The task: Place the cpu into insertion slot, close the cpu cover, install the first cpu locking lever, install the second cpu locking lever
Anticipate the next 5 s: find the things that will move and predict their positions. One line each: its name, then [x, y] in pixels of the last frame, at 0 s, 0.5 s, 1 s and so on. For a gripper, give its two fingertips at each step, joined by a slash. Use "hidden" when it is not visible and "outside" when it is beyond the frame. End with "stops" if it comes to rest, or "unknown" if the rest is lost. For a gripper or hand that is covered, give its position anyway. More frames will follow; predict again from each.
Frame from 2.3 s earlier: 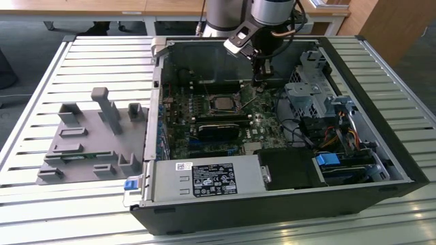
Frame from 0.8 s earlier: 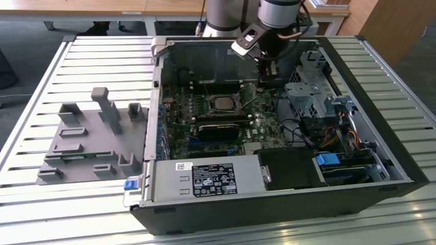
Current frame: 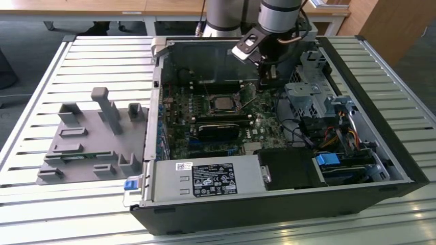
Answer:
metal cpu socket cover: [247, 96] [246, 95] [242, 96] [235, 99] [228, 102] [224, 103] stops
thin cpu locking lever: [239, 99] [239, 99] [238, 99] [237, 99] [236, 99] [234, 99] [233, 99] [232, 99] stops
gripper: [265, 98]/[264, 98] [262, 99]/[262, 99] [255, 100]/[255, 100] [248, 101]/[248, 101] [243, 103]/[243, 102] [240, 104]/[240, 103] [237, 105]/[237, 104] [235, 105]/[235, 104] [233, 105]/[233, 105] [230, 106]/[230, 105] [229, 106]/[229, 105]

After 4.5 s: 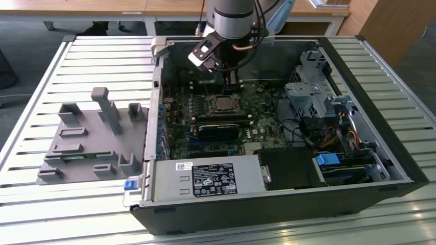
thin cpu locking lever: [230, 99] [229, 100] [229, 100] [228, 100] [226, 104] [223, 109] stops
gripper: [230, 106]/[230, 105] [229, 106]/[229, 105] [228, 106]/[228, 105] [229, 104]/[228, 103] [229, 101]/[229, 100] [229, 97]/[229, 96] stops

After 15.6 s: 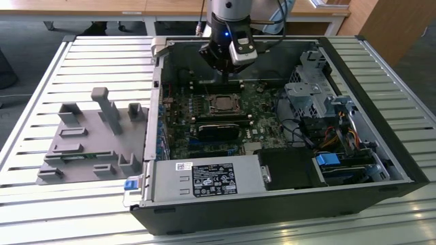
gripper: [228, 94]/[227, 94] [227, 94]/[227, 94] [226, 94]/[225, 94] [222, 94]/[221, 94] [221, 95]/[220, 95] [216, 95]/[215, 95] [214, 95]/[214, 95] [213, 96]/[212, 96] [210, 97]/[209, 97] [206, 97]/[205, 97] [202, 98]/[201, 98]

